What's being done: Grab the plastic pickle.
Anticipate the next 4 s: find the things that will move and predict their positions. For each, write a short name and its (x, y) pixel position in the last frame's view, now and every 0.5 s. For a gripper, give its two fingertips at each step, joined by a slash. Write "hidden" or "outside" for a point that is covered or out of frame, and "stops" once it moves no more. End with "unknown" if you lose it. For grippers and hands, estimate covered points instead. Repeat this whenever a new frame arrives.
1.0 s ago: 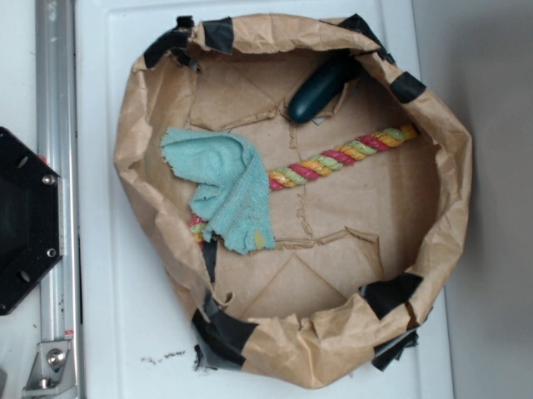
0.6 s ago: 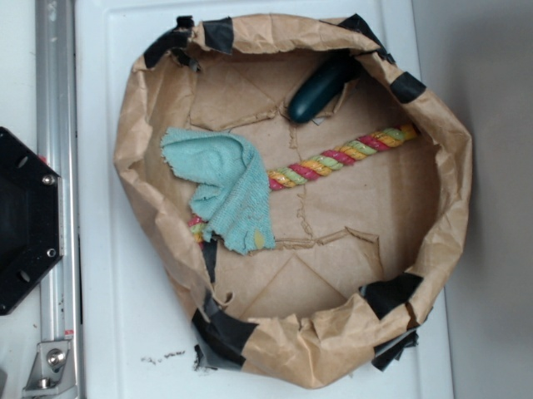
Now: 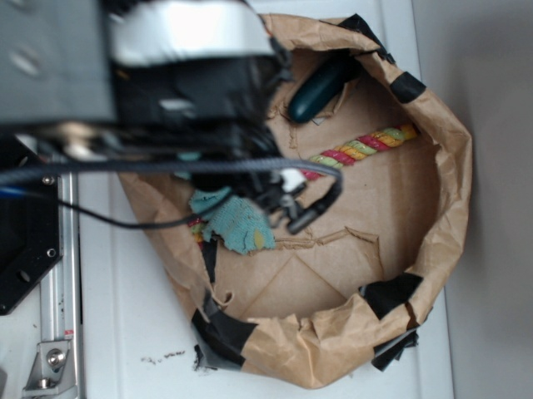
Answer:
multicolored twisted rope: (300, 174) (300, 174) (300, 174) (300, 174) (300, 174) (300, 174) (300, 174) (301, 176) (301, 185)
black robot gripper: (208, 104)/(240, 176) (288, 100)/(321, 169) (289, 93)/(321, 162) (283, 89)/(314, 157) (272, 86)/(303, 153) (269, 68)/(298, 135) (291, 57)/(319, 121) (323, 72)/(349, 133) (305, 90)/(330, 152)

